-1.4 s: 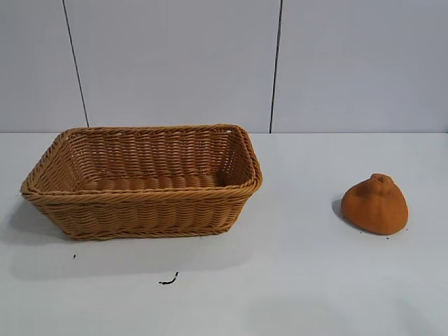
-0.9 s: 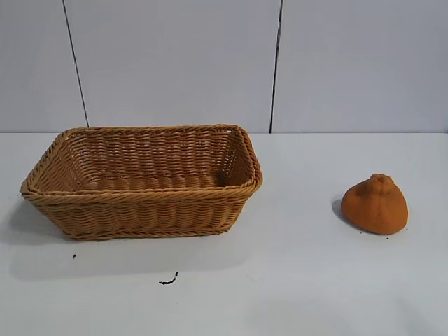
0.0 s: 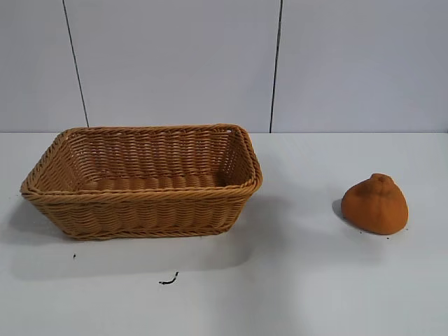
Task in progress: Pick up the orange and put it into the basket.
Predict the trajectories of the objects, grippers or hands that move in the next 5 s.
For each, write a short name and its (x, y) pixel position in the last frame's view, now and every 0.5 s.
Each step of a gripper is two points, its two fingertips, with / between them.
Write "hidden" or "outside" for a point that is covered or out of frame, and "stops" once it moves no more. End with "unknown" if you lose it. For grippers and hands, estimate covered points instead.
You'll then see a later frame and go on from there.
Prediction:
orange with knobby top: (374, 205) (374, 205) (375, 205) (349, 174) (290, 104) (222, 65) (164, 136) (168, 172) (168, 182) stops
black robot gripper: outside outside (348, 186)/(411, 193) (326, 171)/(377, 170) (273, 101)/(313, 96) (211, 64)/(241, 54) (152, 136)/(182, 125) (158, 140)/(204, 132) (216, 88)/(277, 84) (312, 79)/(372, 79) (339, 76)/(400, 76)

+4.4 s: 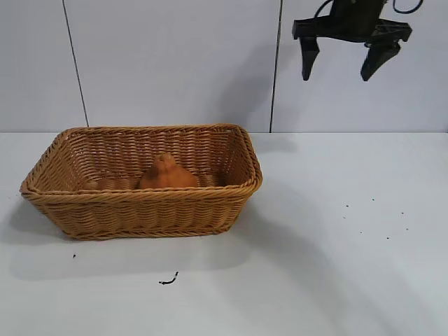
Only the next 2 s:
black robot gripper: (305, 80)/(365, 80) (339, 76)/(400, 76) outside outside outside

